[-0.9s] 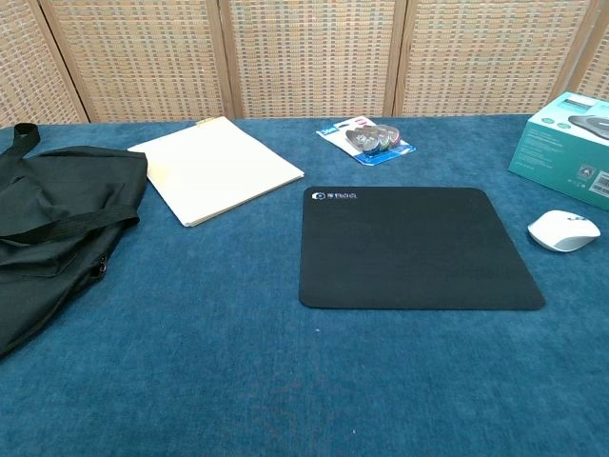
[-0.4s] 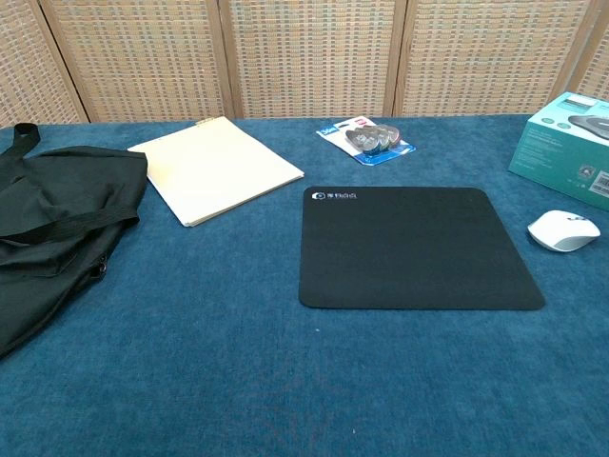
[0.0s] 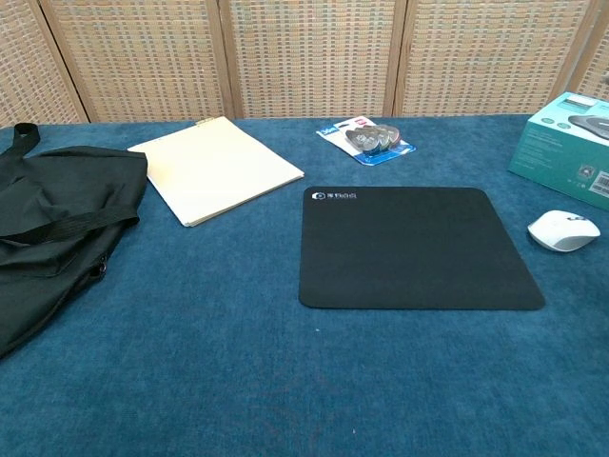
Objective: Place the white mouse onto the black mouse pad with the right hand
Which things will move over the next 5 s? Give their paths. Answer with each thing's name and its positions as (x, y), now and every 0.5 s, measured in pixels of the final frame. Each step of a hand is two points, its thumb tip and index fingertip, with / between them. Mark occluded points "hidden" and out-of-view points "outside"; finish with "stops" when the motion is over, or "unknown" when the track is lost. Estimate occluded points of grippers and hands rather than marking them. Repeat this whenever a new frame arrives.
white computer mouse: (563, 231) (563, 231) (563, 231) (559, 229) (540, 223) (460, 207) (412, 219) (408, 242) stops
right robot hand: outside (583, 233)/(515, 162) (563, 244)/(503, 191) (571, 242)/(515, 199) (555, 235)/(514, 208) (483, 216)/(430, 198) (438, 220)/(380, 215) (436, 237)/(379, 240) (444, 224)/(366, 226) (531, 182)/(458, 108) outside

